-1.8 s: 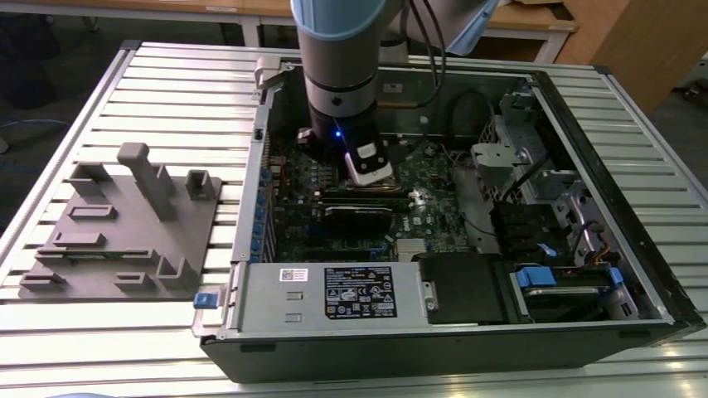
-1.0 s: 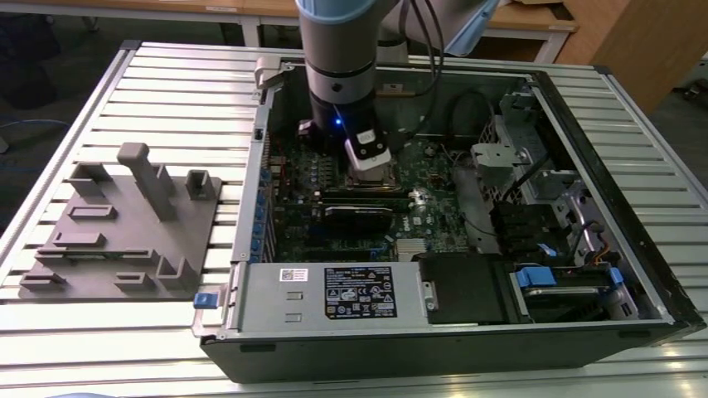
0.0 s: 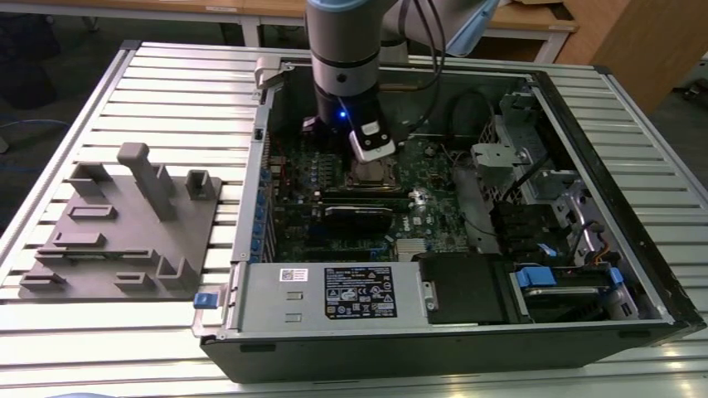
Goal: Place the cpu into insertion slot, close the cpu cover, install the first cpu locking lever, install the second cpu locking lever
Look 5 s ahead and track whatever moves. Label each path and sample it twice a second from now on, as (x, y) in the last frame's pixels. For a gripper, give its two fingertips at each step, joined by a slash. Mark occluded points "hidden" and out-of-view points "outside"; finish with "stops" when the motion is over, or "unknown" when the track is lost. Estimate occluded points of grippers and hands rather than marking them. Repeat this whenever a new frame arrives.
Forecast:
gripper: (347, 169)/(347, 169) (347, 168)/(347, 168) (347, 167)/(347, 167) (347, 167)/(347, 167) (349, 167)/(349, 167) (356, 168)/(356, 168) (362, 169)/(362, 169) stops

